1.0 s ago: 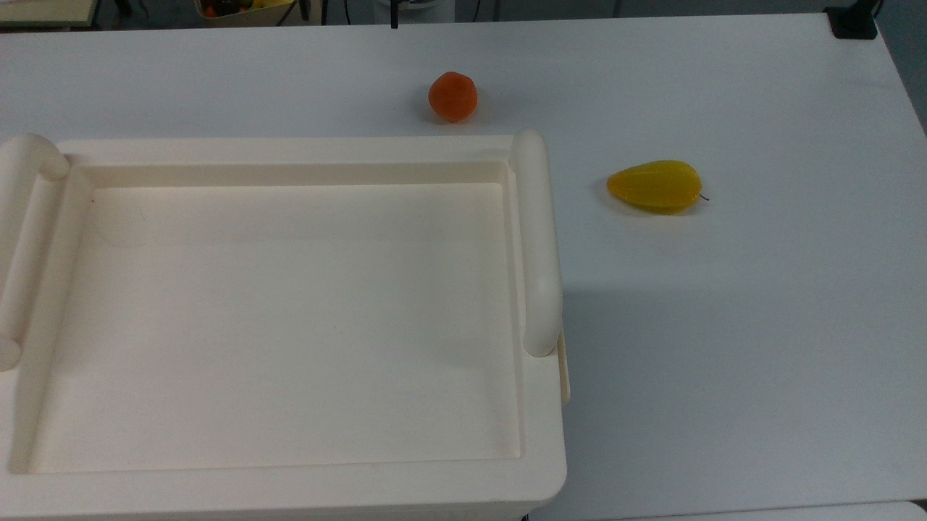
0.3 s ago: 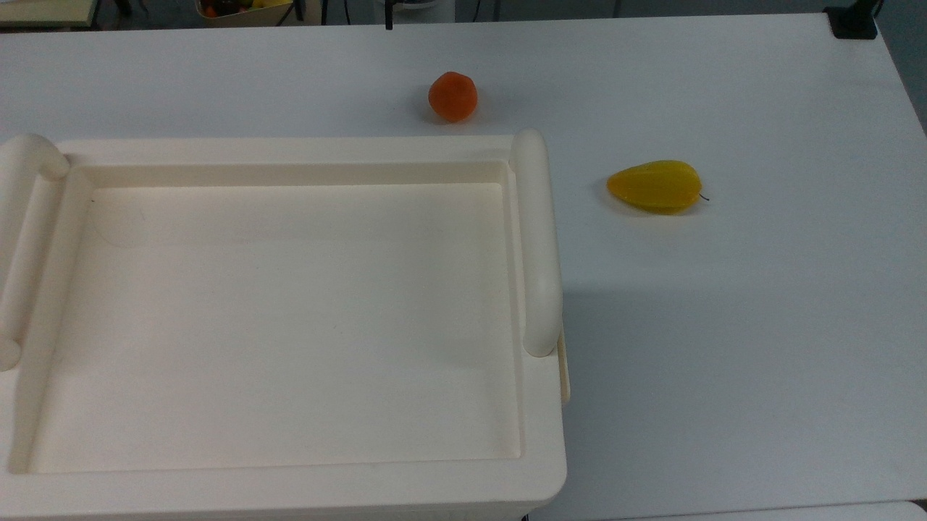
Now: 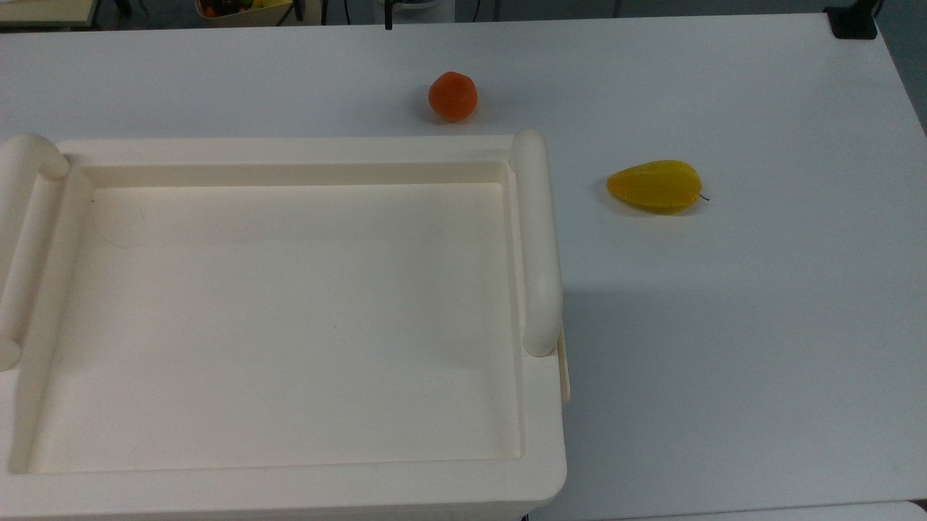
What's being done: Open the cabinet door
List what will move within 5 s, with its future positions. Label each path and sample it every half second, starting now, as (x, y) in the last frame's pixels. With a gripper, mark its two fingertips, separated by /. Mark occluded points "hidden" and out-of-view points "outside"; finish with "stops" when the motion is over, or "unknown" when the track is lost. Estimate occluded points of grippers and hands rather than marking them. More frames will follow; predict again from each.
gripper: (308, 16)/(388, 24) (307, 16)/(387, 24) (307, 18)/(387, 26) (309, 25)/(388, 32) (313, 51)/(395, 58) (340, 92)/(434, 98) (402, 154)/(500, 153) (410, 183)/(504, 183) (422, 199)/(493, 198) (440, 202)/(468, 202) (450, 200)/(464, 200)

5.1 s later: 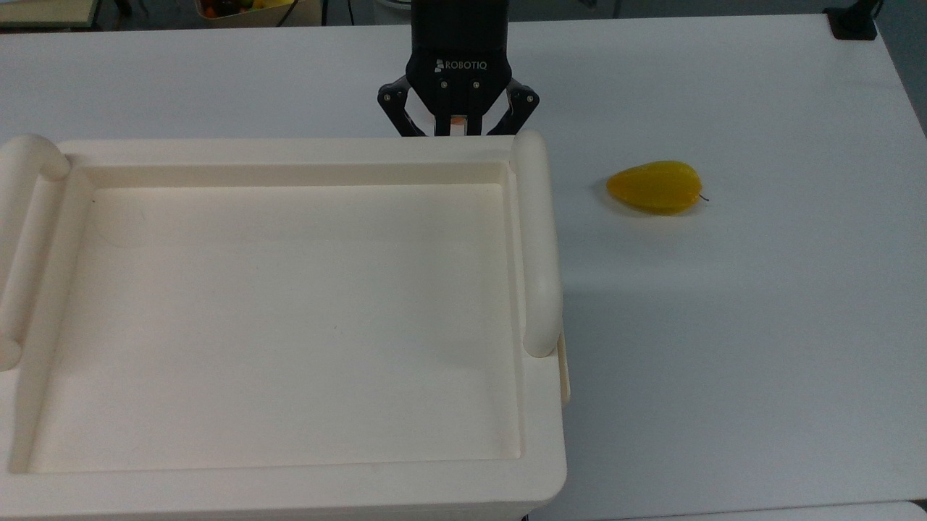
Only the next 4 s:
cream plastic cabinet door: hidden hidden (325, 162) (322, 152) (315, 143) (302, 128) (263, 100) (206, 84) (163, 80)
gripper: (449, 199)/(464, 199) (445, 170)/(460, 171) (394, 117)/(462, 121) (380, 66)/(464, 71) (400, 70)/(501, 71) (410, 107)/(506, 109) (380, 64)/(476, 70) (336, 22)/(426, 34) (341, 43)/(420, 53)

